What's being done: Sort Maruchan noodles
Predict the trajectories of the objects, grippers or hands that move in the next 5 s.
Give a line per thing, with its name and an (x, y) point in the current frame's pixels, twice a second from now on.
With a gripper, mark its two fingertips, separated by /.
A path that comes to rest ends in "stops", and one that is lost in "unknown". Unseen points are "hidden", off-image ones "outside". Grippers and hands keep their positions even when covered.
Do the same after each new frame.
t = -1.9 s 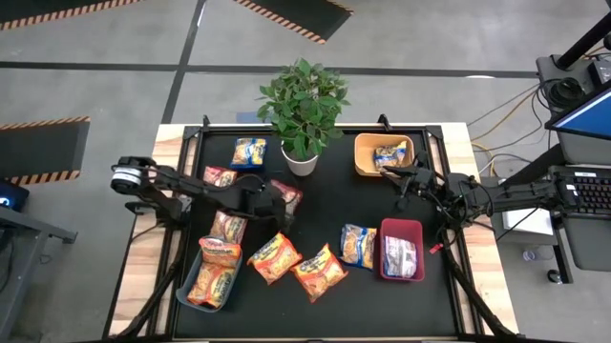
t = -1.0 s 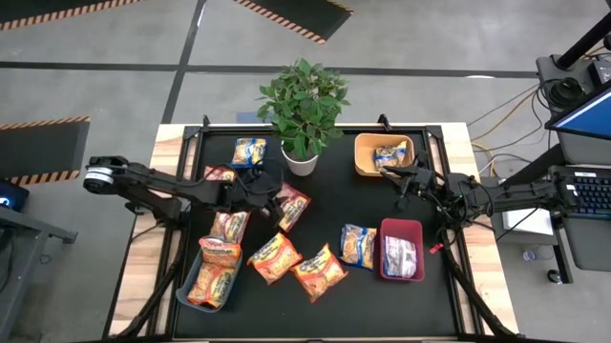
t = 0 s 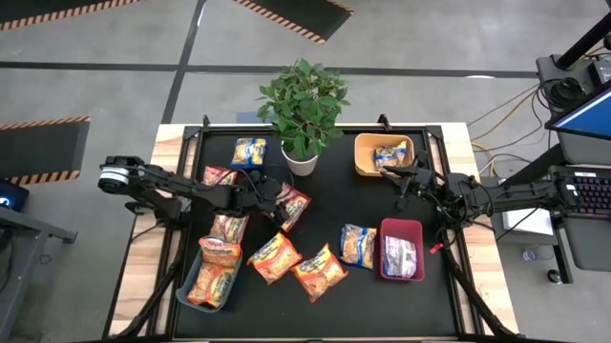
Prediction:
blue and white noodle packet: (400, 257) (400, 257) (400, 257) (400, 257) (400, 257) (400, 257) (400, 257) (400, 257) (400, 257) (398, 253) (392, 240)
left gripper: (282, 213)/(290, 195) (281, 213)/(289, 196) (279, 215)/(287, 200) (280, 218)/(287, 204) (279, 218)/(289, 206) (278, 218)/(289, 208) (278, 218)/(288, 208) (278, 218)/(288, 208) (278, 218)/(288, 208) (279, 218)/(289, 207) (284, 220)/(295, 206)
right gripper: (380, 172)/(384, 168) (380, 172)/(384, 168) (380, 172)/(384, 168) (382, 187)/(384, 180) (386, 214)/(385, 204) (390, 242)/(385, 230) (393, 254)/(387, 239) (395, 261)/(390, 243) (396, 261)/(391, 246) (394, 254)/(391, 248) (393, 241)/(391, 236)

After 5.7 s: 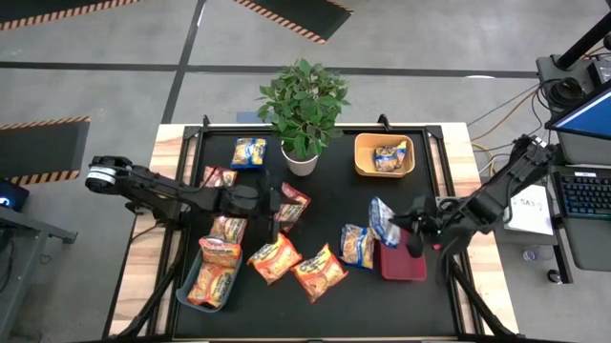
blue and white noodle packet: (385, 222) (358, 235) (338, 252) (328, 258) (322, 245) (307, 219) (305, 207) (306, 208) (317, 206) (366, 166) (379, 157)
left gripper: (292, 222)/(302, 203) (305, 230)/(309, 209) (310, 246)/(325, 227) (307, 256)/(325, 243) (306, 240)/(309, 234) (287, 217)/(289, 212) (286, 209)/(286, 204) (288, 211)/(288, 206) (295, 217)/(297, 200) (291, 214)/(292, 193) (289, 213)/(290, 191)
right gripper: (391, 223)/(390, 218) (368, 234)/(366, 230) (346, 247)/(342, 242) (336, 252)/(331, 248) (344, 238)/(331, 231) (347, 211)/(341, 198) (331, 215)/(329, 198) (326, 218)/(325, 200) (334, 211)/(334, 203) (366, 171)/(365, 165) (375, 162)/(374, 156)

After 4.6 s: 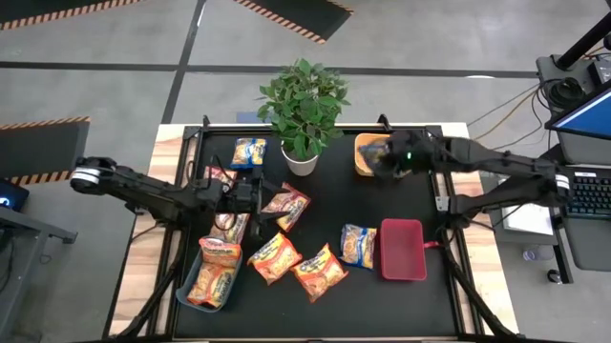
left gripper: (289, 213)/(290, 191) (289, 213)/(290, 191) (289, 213)/(290, 191) (290, 213)/(290, 191) (291, 211)/(290, 190) (284, 214)/(285, 192) (273, 219)/(278, 194) (281, 224)/(288, 202) (279, 222)/(286, 200) (273, 220)/(284, 198) (273, 220)/(287, 203)
right gripper: (373, 161)/(372, 155) (375, 162)/(374, 156) (377, 162)/(375, 156) (376, 164)/(374, 155) (371, 165)/(369, 150) (367, 173)/(367, 159) (363, 181)/(367, 171) (362, 180)/(366, 171) (364, 182)/(367, 172) stops

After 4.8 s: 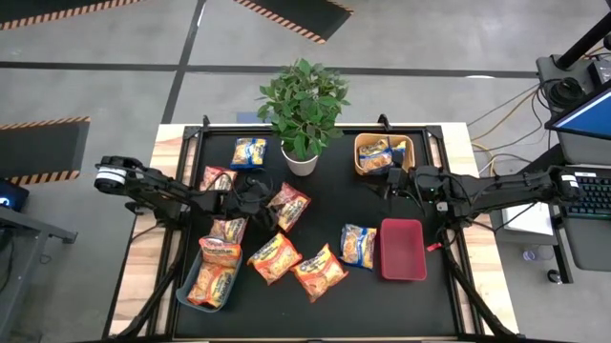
red noodle packet: (289, 206) (290, 207) (295, 211) (299, 214) (297, 215) (296, 215) (295, 216) (295, 216) (296, 217) (300, 215) (321, 214)
left gripper: (271, 220)/(284, 203) (277, 221)/(290, 204) (283, 217)/(291, 207) (287, 214)/(291, 210) (286, 218)/(289, 214) (284, 222)/(287, 217) (283, 225)/(286, 219) (282, 226)/(286, 217) (280, 228)/(285, 215) (279, 222)/(283, 211) (277, 207)/(280, 203)
right gripper: (367, 185)/(369, 172) (367, 185)/(369, 172) (361, 190)/(364, 175) (353, 195)/(354, 179) (335, 202)/(332, 187) (317, 209)/(309, 194) (305, 213)/(296, 200) (304, 213)/(297, 203) (302, 213)/(297, 206) (307, 212)/(304, 206) (329, 210)/(327, 204)

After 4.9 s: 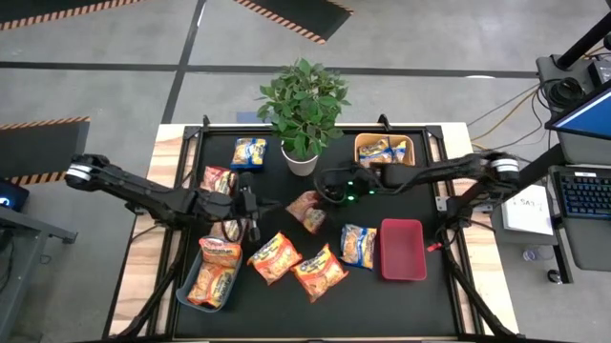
red noodle packet: (308, 212) (369, 222) (404, 227) hidden hidden hidden (406, 228) (404, 230) stops
right gripper: (319, 208)/(316, 202) (371, 219)/(369, 213) (402, 227)/(399, 221) (401, 229)/(397, 223) (401, 229)/(397, 223) (401, 228)/(397, 222) (404, 231)/(395, 223) (398, 236)/(389, 222) (387, 240)/(379, 222) (362, 235)/(356, 216) (358, 243)/(348, 227)

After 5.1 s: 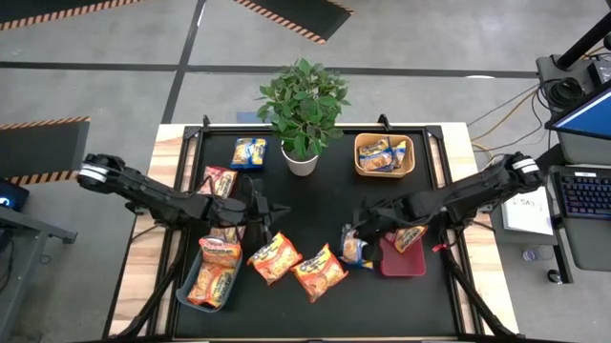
blue and yellow noodle packet: (358, 246) (357, 248) (340, 217) (336, 212) (337, 212) (336, 212) (334, 211) (332, 211) (330, 211) (329, 211) (333, 207)
left gripper: (288, 212)/(290, 208) (289, 211)/(291, 207) (289, 211)/(291, 207) (300, 216)/(302, 212) (319, 221)/(320, 214) (328, 223)/(329, 208) (328, 223)/(329, 205) (325, 222)/(327, 204) (323, 221)/(325, 203) (322, 222)/(323, 202) (311, 218)/(314, 200)
right gripper: (358, 245)/(347, 230) (353, 244)/(347, 238) (341, 216)/(338, 210) (343, 210)/(341, 204) (348, 209)/(346, 203) (347, 208)/(345, 203) (344, 208)/(342, 202) (339, 209)/(338, 204) (335, 210)/(333, 205) (335, 211)/(333, 205) (339, 207)/(337, 202)

